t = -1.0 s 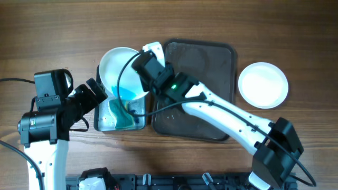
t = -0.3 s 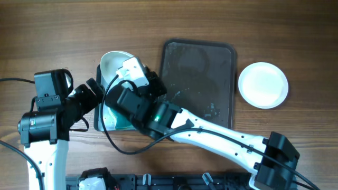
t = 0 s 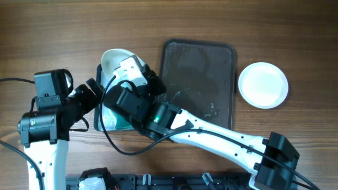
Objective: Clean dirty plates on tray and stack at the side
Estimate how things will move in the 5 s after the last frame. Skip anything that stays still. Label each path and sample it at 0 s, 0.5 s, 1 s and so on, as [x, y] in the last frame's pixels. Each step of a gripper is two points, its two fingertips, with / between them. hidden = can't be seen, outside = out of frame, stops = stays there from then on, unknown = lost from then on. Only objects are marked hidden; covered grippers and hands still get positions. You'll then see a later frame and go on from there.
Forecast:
white plate: [123, 74] [123, 69] [124, 69] [124, 67] [123, 61] [125, 57] [130, 66] [176, 54] [231, 57] [264, 85] [264, 85]
robot's right gripper: [146, 65]/[146, 65] [144, 60]/[144, 59] [144, 59]/[144, 59] [144, 59]/[144, 59] [143, 50]/[143, 49] [143, 47]/[143, 47] [148, 52]/[148, 51] [180, 45]/[180, 45] [286, 67]/[287, 67] [280, 86]/[287, 97] [224, 101]/[243, 91]

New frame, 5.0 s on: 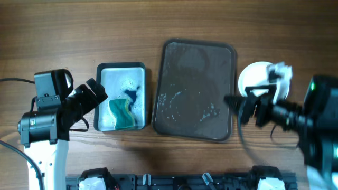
robot's left gripper: [79, 106]/[102, 88] [79, 106]/[102, 88] [79, 106]/[102, 88] [79, 106]/[102, 88] [79, 106]/[102, 88] [74, 100]/[98, 84] [94, 93]/[123, 98] [105, 99]/[131, 104] stops
robot's right gripper: [224, 101]/[243, 91] [227, 104]/[251, 86] [223, 113]/[249, 96] [219, 111]/[244, 95] stops

